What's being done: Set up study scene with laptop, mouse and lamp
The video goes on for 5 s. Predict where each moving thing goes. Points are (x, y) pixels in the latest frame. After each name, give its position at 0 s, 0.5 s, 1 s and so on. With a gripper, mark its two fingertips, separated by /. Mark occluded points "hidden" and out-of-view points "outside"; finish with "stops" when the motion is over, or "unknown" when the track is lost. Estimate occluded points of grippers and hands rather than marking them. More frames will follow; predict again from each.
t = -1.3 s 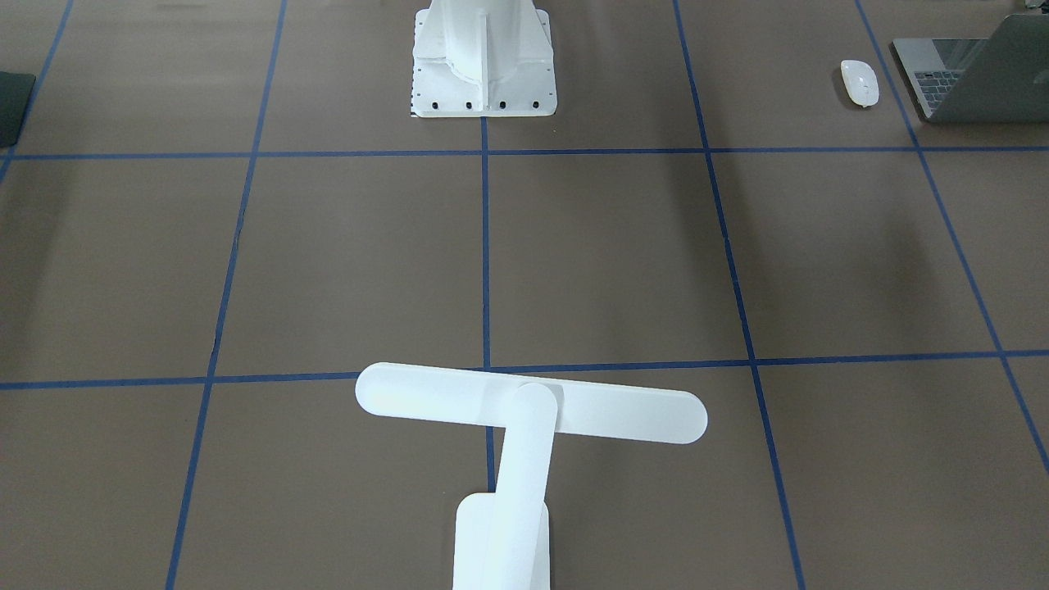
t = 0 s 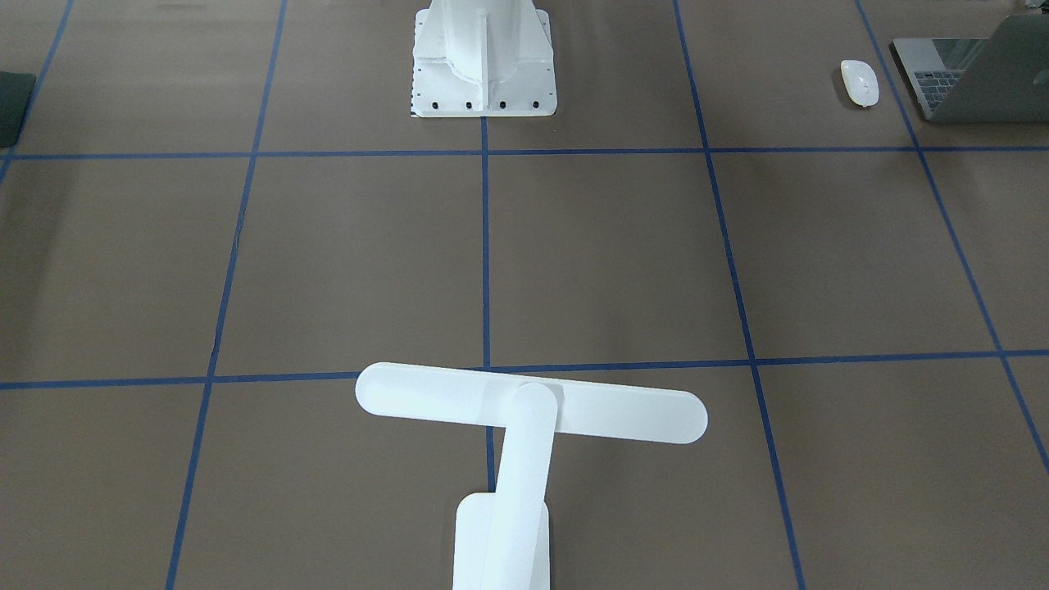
grey laptop: (988, 77) (988, 77) (988, 77) (988, 77) (988, 77) (989, 79) (999, 96) (1010, 119) (1014, 165) (1018, 211) (974, 248)

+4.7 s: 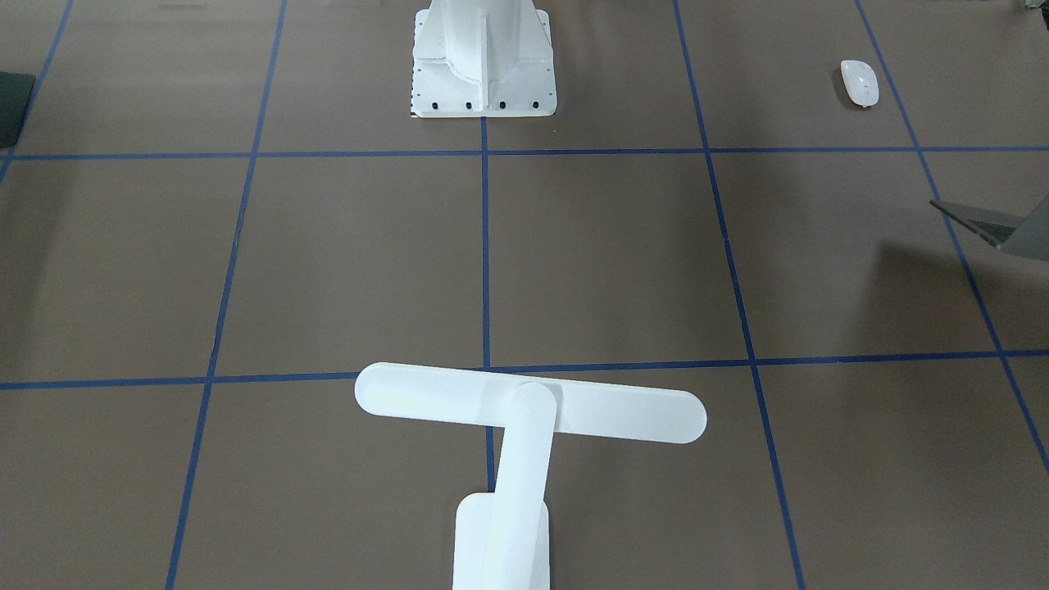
grey laptop: (1020, 229) (943, 261) (867, 293) (778, 313) (662, 306) (560, 301) (533, 311) (507, 320) (504, 329) (509, 337) (517, 341)
robot's left gripper: outside outside outside (845, 279)/(846, 281) (674, 267)/(675, 269) (589, 253)/(589, 254) (555, 262)/(555, 263) (528, 292)/(528, 294) (515, 328)/(515, 329) (531, 336)/(531, 337) (549, 341)/(549, 343)

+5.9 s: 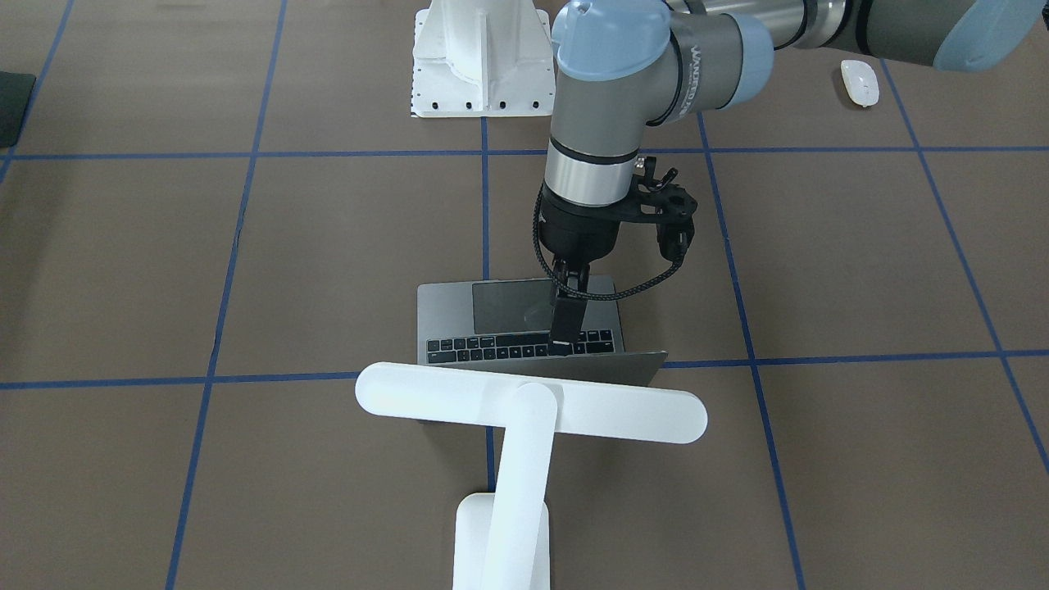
robot's left gripper: (561, 310)/(557, 352) (612, 250)/(593, 291) (712, 211)/(671, 237) (820, 201)/(759, 215) (939, 194)/(864, 199) outside/(1023, 193) outside outside outside stops

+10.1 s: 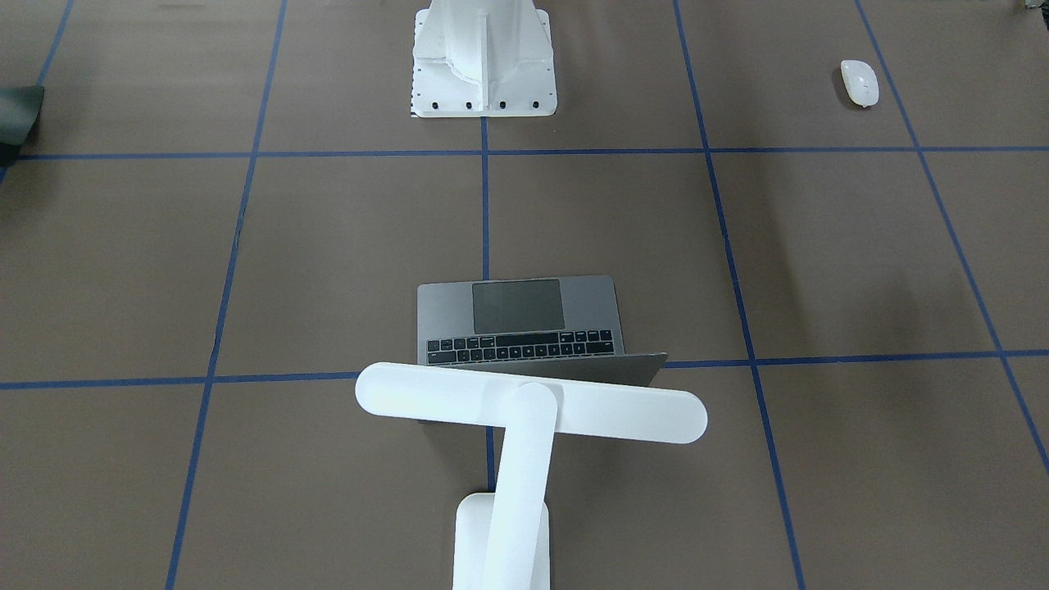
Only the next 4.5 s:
black mouse pad: (15, 120) (54, 179) (93, 238) (154, 280) (264, 285) (294, 298) (329, 312) (342, 319) (349, 325) (356, 329)
robot's right gripper: outside outside (19, 230)/(19, 229) (132, 274)/(132, 274) (245, 284)/(245, 284) (280, 314)/(280, 314) (323, 337)/(323, 336) (361, 347)/(361, 347) (373, 354)/(373, 353) (363, 368)/(369, 339)

